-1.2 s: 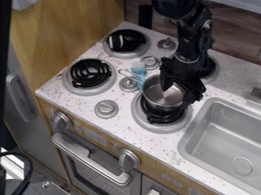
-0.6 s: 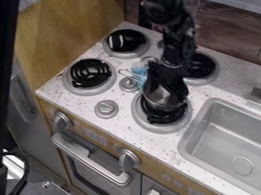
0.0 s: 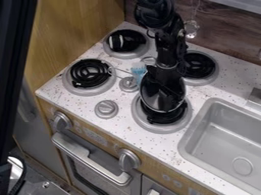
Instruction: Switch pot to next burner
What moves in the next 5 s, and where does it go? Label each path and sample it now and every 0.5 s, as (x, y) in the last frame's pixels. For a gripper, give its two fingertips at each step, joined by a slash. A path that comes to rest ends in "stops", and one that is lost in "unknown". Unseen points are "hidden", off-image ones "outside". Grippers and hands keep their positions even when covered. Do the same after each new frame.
small steel pot with wire handle: (161, 90) (161, 90) (158, 87) (157, 88) (157, 92) (158, 94) (156, 77) (123, 71) (101, 68) (96, 70) (91, 71)
black robot gripper: (148, 96)/(165, 111) (150, 94)/(166, 110) (156, 79)/(175, 93) (158, 85)/(176, 100) (157, 106)/(172, 121) (163, 106)/(170, 118) (173, 85)/(179, 90) (141, 78)/(146, 81) (118, 73)/(125, 75) (110, 73)/(123, 74) (102, 73)/(120, 73)

